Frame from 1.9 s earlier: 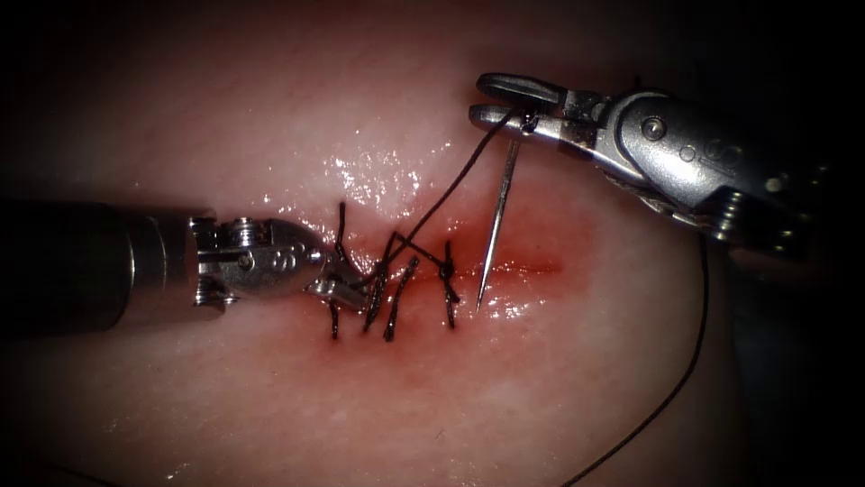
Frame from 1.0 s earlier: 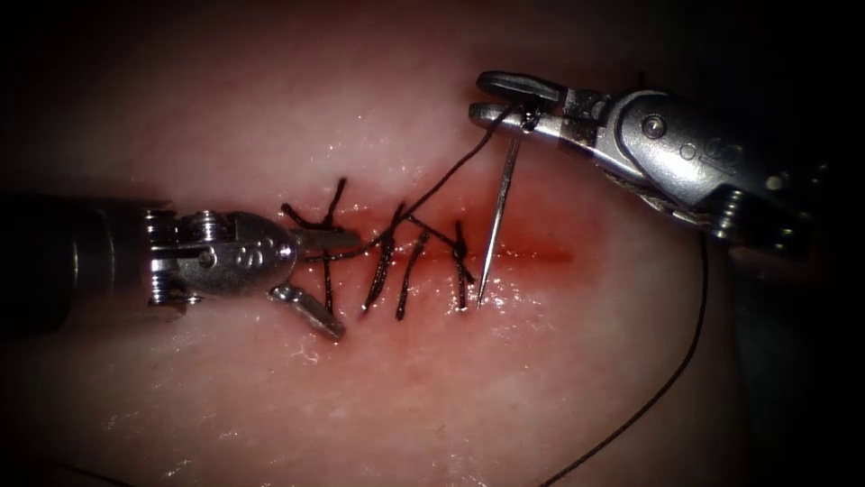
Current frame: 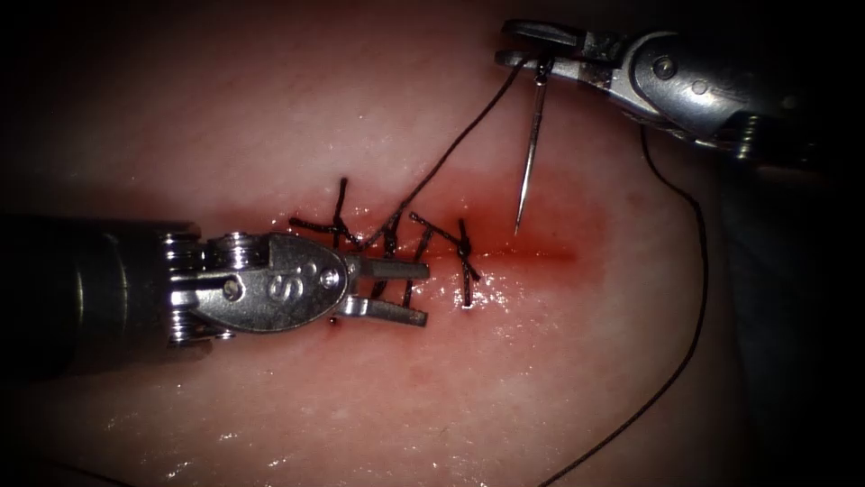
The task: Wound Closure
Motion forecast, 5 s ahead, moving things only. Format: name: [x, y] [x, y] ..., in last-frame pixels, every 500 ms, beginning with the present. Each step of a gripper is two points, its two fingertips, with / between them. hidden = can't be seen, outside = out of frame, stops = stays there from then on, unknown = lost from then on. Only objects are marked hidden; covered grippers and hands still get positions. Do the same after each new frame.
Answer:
curved suture needle: [534, 142] [541, 131] [538, 119] [535, 132] [538, 144] [547, 159] [550, 169] [545, 166] [538, 166] [532, 177] [522, 215]
black suture thread: [407, 204] [407, 204] [408, 200] [415, 188] [422, 179] [428, 176] [431, 177] [428, 176] [426, 176] [425, 178] [419, 188]
left gripper: [428, 272]/[427, 319] [508, 289]/[507, 308] [530, 302]/[528, 319] [516, 301]/[515, 318] [506, 301]/[505, 318] [503, 303]/[501, 319] stops
right gripper: [503, 27]/[496, 58] [503, 31]/[497, 62] [500, 39]/[495, 70] [498, 60]/[493, 90] [504, 79]/[498, 108] [516, 98]/[510, 127] [519, 109]/[513, 137] [513, 106]/[507, 134] [505, 107]/[499, 135] [500, 121]/[493, 148] [487, 156]/[481, 182]

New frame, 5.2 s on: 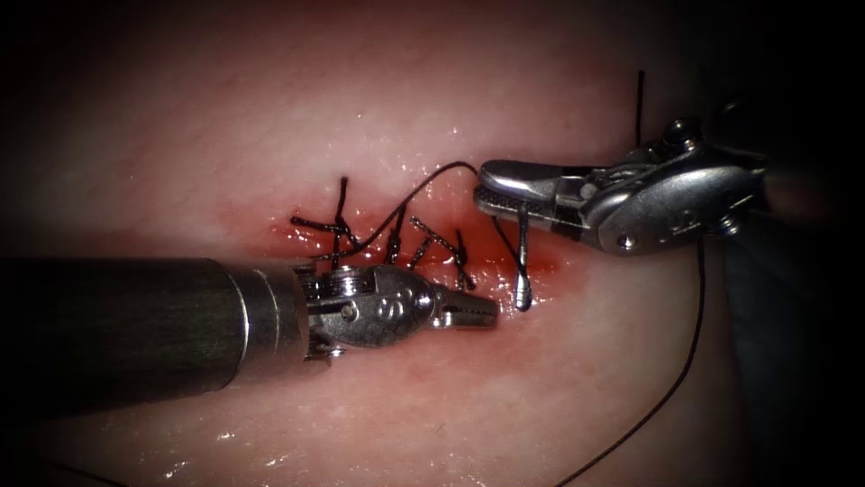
curved suture needle: [518, 233] [520, 271] [520, 282] [529, 273] [532, 244] [528, 209] [523, 173] [528, 230] [518, 233] [511, 237] [501, 224]
black suture thread: [416, 192] [420, 199] [421, 201] [425, 198] [428, 193] [426, 190] [424, 187] [418, 201] [412, 208] [409, 215] [405, 219]
right gripper: [481, 172]/[476, 198] [487, 216]/[481, 239] [488, 233]/[482, 256] [499, 224]/[493, 248] [502, 190]/[496, 216] [493, 150]/[488, 178] [485, 111]/[480, 141] [490, 172]/[484, 202] [478, 181]/[472, 211] [474, 188]/[465, 220] [461, 173]/[453, 206]

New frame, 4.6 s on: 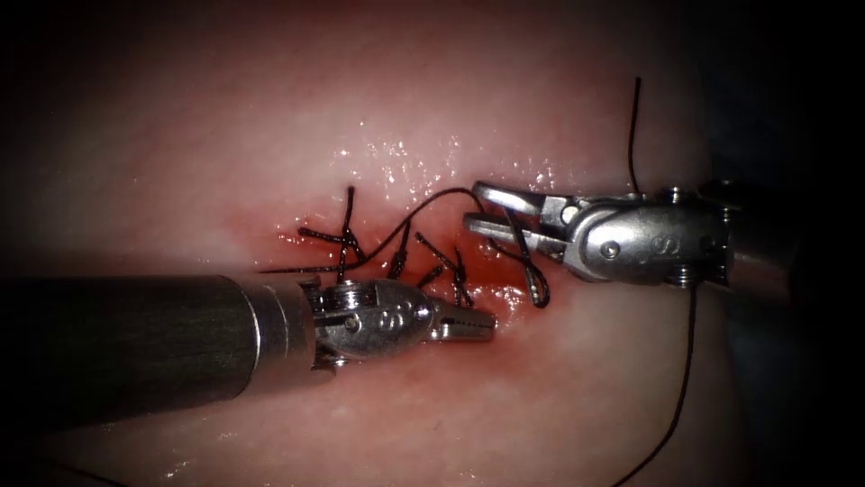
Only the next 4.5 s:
curved suture needle: [510, 238] [499, 221] [488, 203] [489, 188] [498, 174] [504, 165] [506, 168] [502, 187] [497, 222] [492, 257]
black suture thread: [408, 216] [404, 220] [399, 223] [398, 225] [398, 225] [392, 232] [381, 245] stops
right gripper: [473, 189]/[464, 222] [458, 169]/[450, 202] [444, 148]/[437, 181] [446, 127]/[439, 160] [459, 107]/[452, 137] [470, 97]/[462, 121] [472, 107]/[465, 123] [466, 137]/[460, 147] [460, 184]/[456, 193] [453, 231]/[451, 239]

